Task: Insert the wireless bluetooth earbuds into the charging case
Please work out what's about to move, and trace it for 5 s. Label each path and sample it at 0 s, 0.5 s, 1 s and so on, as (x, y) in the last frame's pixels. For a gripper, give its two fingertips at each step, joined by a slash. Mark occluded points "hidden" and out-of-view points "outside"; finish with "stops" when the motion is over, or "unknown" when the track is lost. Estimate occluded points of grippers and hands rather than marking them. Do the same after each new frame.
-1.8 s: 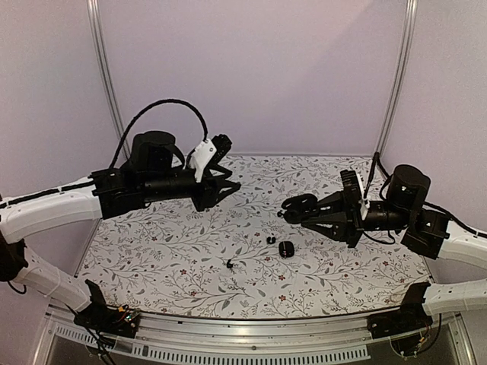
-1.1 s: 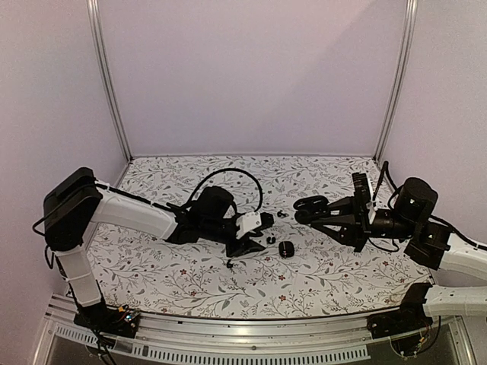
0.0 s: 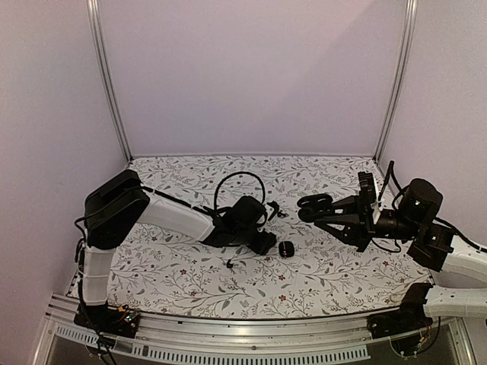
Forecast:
robot's left gripper: (260, 233)/(275, 243) (252, 230)/(267, 241) (227, 225)/(241, 235) (241, 217)/(250, 228) (240, 216)/(247, 226) (242, 221)/(248, 231) (245, 231)/(250, 242) (252, 221)/(257, 230) (252, 227)/(257, 234) (252, 229)/(256, 235) (255, 231)/(258, 237)

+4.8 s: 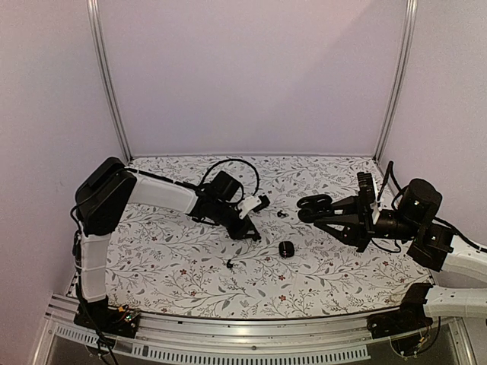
black oval charging case: (315, 208) (315, 208) (315, 208) (313, 212) (308, 221) (301, 220) stops
small black earbud: (256, 237) (257, 238) (258, 240) (254, 228) (258, 196) (304, 215) hidden hidden hidden hidden (305, 220)
robot's left gripper: (254, 230)/(257, 236) (255, 233)/(258, 237) (257, 238)/(258, 239) (247, 216)/(247, 217) (254, 194)/(254, 195) (301, 214)/(301, 214) (308, 218)/(308, 218) (310, 219)/(310, 220) (310, 214)/(312, 224) (308, 194)/(310, 213) (274, 169)/(280, 185)
robot's right gripper: (315, 220)/(315, 211) (315, 220)/(315, 211) (315, 220)/(316, 211) (315, 226)/(314, 216) (311, 234)/(308, 223) (304, 234)/(302, 223) stops

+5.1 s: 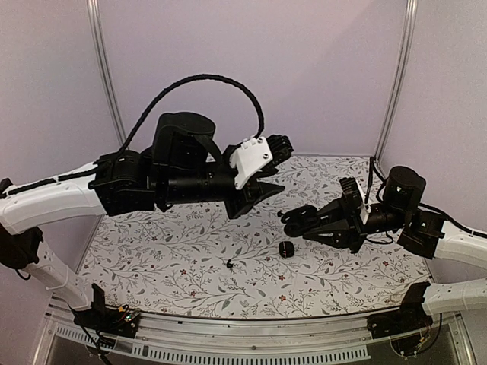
robot's left gripper: (276, 173)/(282, 189) (291, 202)/(294, 217) (294, 202)/(297, 218) (294, 208)/(296, 225) (273, 184)/(280, 235) (286, 202)/(290, 240) (299, 216)/(300, 239) (287, 196)/(290, 221) (287, 193)/(291, 222) (288, 194)/(293, 220) (284, 189)/(289, 216)
robot's right gripper: (304, 235)/(301, 225) (303, 235)/(299, 224) (300, 235)/(297, 225) (300, 228)/(297, 218) (302, 225)/(299, 215) (302, 222)/(299, 213) (300, 221)/(297, 212) (300, 227)/(297, 218) (301, 230)/(298, 220) stops

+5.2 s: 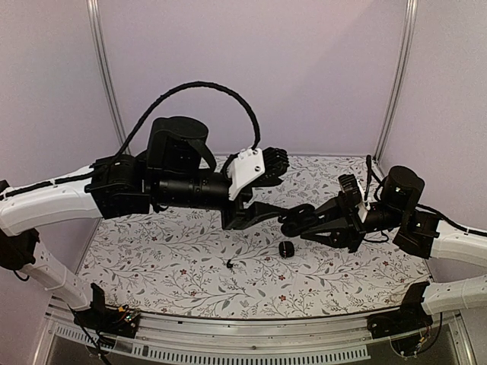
black oval charging case: (298, 220) (298, 220) (297, 221) (294, 220) (294, 220) (293, 219) (291, 220) (290, 221) (293, 222) (302, 230) (305, 234)
small black earbud: (303, 220) (303, 220) (303, 221) hidden hidden hidden hidden hidden (301, 222) (306, 229) (309, 233)
robot's left gripper: (281, 184)/(286, 211) (282, 187)/(286, 213) (288, 196)/(292, 222) (286, 193)/(292, 219) (286, 191)/(292, 216) (288, 186)/(295, 211) (291, 187)/(297, 212) (293, 192)/(297, 216) (274, 168)/(282, 196) (256, 174)/(264, 200) (276, 191)/(282, 215)
robot's right gripper: (302, 235)/(298, 224) (302, 235)/(299, 224) (301, 235)/(298, 225) (298, 232)/(295, 224) (298, 231)/(295, 223) (296, 230)/(293, 222) (295, 229)/(292, 221) (294, 231)/(291, 223) (298, 235)/(295, 226) (307, 245)/(303, 233) (308, 249)/(304, 236)

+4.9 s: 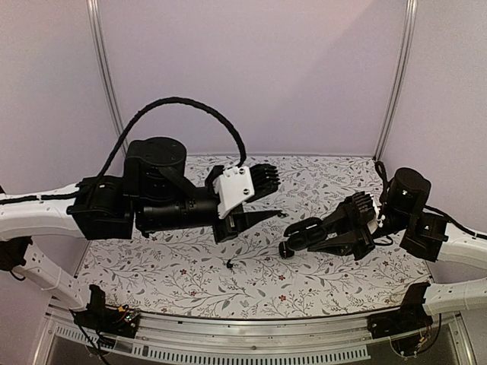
black oval charging case: (305, 233) (302, 235) (298, 236) (294, 236) (291, 224) (288, 213) hidden hidden hidden hidden hidden
robot's left gripper: (271, 187)/(278, 211) (287, 195)/(292, 219) (292, 202)/(295, 226) (293, 203)/(297, 225) (264, 175)/(276, 218) (266, 191)/(276, 245) (277, 196)/(285, 231) (275, 202)/(279, 222) (276, 200)/(281, 225) (276, 198)/(281, 225) (267, 180)/(276, 225)
robot's right gripper: (309, 248)/(304, 236) (307, 250)/(302, 238) (307, 250)/(303, 238) (298, 247)/(293, 237) (294, 234)/(291, 225) (288, 221)/(287, 213) (283, 217)/(281, 211) (279, 216)/(278, 211) (276, 218)/(275, 212) (276, 217)/(276, 211) (284, 223)/(283, 215)

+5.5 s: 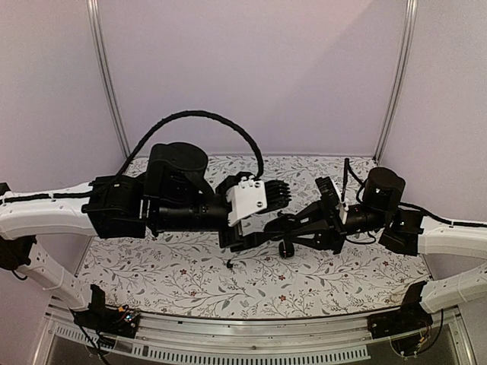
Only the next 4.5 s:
black oval charging case: (282, 227) (278, 224) (275, 222) (274, 223) (273, 225) (272, 226) (272, 222) stops
robot's left gripper: (276, 193)/(282, 232) (270, 183)/(278, 216) (265, 186)/(269, 210) (277, 220)/(277, 229) (276, 220)/(277, 227) (277, 222)/(277, 227) (275, 221)/(275, 221) (278, 214)/(278, 214) (280, 217)/(280, 217) (283, 222)/(283, 222)
robot's right gripper: (284, 238)/(282, 228) (284, 241)/(281, 231) (280, 235)/(278, 226) (276, 235)/(276, 226) (275, 237)/(275, 229) (274, 238)/(274, 230) (274, 236)/(274, 227) (276, 230)/(277, 221) (277, 231)/(277, 222) (280, 235)/(279, 226)

